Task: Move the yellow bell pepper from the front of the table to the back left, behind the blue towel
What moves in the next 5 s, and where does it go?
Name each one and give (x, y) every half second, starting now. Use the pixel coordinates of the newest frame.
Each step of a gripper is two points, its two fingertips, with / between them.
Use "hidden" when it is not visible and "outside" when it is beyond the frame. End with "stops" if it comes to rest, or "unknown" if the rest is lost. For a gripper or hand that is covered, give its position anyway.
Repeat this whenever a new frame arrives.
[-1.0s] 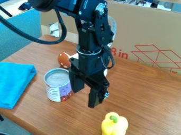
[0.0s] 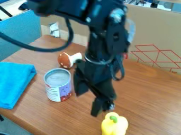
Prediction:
yellow bell pepper: (115, 127) (115, 127) (115, 127) (115, 127) (114, 127) (115, 123) (108, 101) (87, 71) (57, 58) (43, 51) (37, 50)
black robot gripper: (81, 94)/(97, 115) (93, 103)/(109, 126) (100, 108)/(115, 132) (106, 116)/(115, 129) (108, 121)/(113, 127) (109, 115)/(112, 117) (101, 91)/(104, 93) (78, 62)/(81, 63) (48, 49)/(51, 50) (34, 42)/(37, 43) (30, 41)/(33, 42)

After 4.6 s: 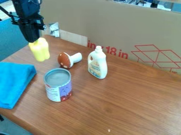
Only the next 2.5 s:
yellow bell pepper: (40, 49) (36, 50) (34, 51) (34, 52) stops
black robot gripper: (31, 41)/(34, 42) (30, 41)/(33, 42) (29, 41)/(32, 43) (26, 43)/(32, 44) (25, 41)/(35, 43) (27, 33)/(40, 38)

